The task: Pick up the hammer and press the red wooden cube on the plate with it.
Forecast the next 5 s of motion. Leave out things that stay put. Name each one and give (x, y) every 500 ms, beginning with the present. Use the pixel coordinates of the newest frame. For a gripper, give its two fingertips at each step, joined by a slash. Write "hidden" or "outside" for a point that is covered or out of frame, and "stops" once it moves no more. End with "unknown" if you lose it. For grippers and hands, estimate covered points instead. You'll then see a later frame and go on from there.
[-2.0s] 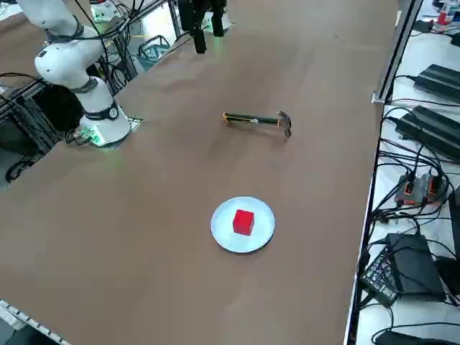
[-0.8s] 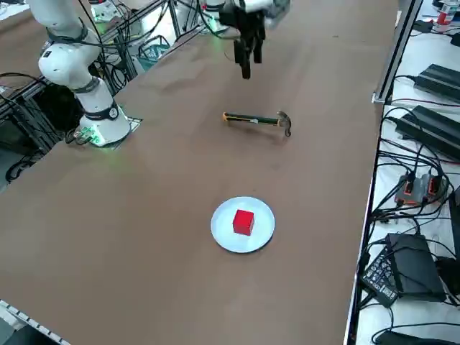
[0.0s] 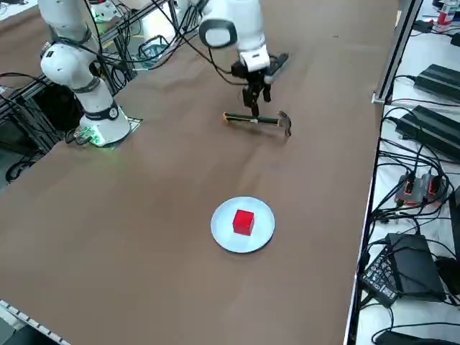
claw hammer with green and black handle: (262, 121) (262, 121) (262, 121) (263, 121) (264, 121) (255, 136) (245, 152) (235, 169) (224, 187) (221, 177) (219, 174)
gripper: (257, 117)/(269, 102) (259, 128)/(271, 114) (260, 128)/(271, 115) (263, 128)/(269, 121) (267, 128)/(270, 125) (262, 140)/(265, 136) (235, 170)/(240, 166) (227, 189)/(232, 184) (226, 197)/(231, 192) (226, 190)/(231, 185) (217, 184)/(222, 179)

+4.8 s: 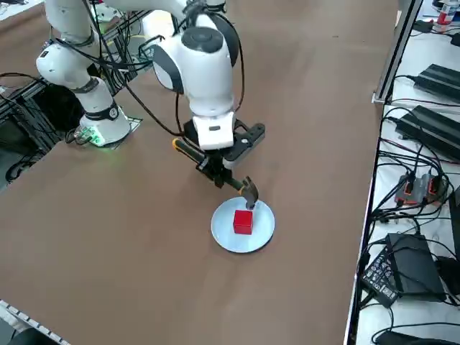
claw hammer with green and black handle: (219, 172) (218, 175) (218, 177) (218, 181) (219, 186) (219, 175) (218, 147) (240, 120) (252, 109) (254, 113) (257, 117)
gripper: (221, 184)/(226, 179) (213, 190)/(218, 186) (216, 197)/(221, 192) (219, 180)/(224, 176) (217, 193)/(222, 188) (224, 193)/(229, 189) (221, 158)/(226, 153) (243, 127)/(246, 123) (261, 118)/(263, 114) (262, 119)/(264, 115) (260, 126)/(262, 122)

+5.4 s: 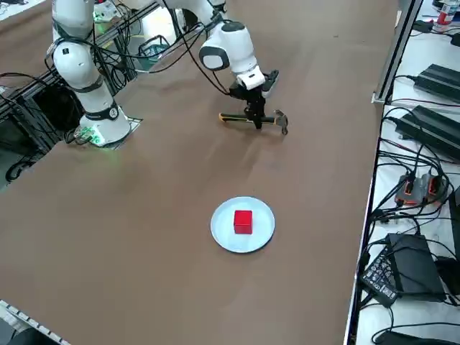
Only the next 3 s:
gripper: (260, 128)/(263, 122) (258, 127)/(266, 113) (256, 113)/(266, 97) (254, 92)/(264, 76) (252, 77)/(263, 61) (240, 75)/(256, 59) (215, 76)/(233, 59)

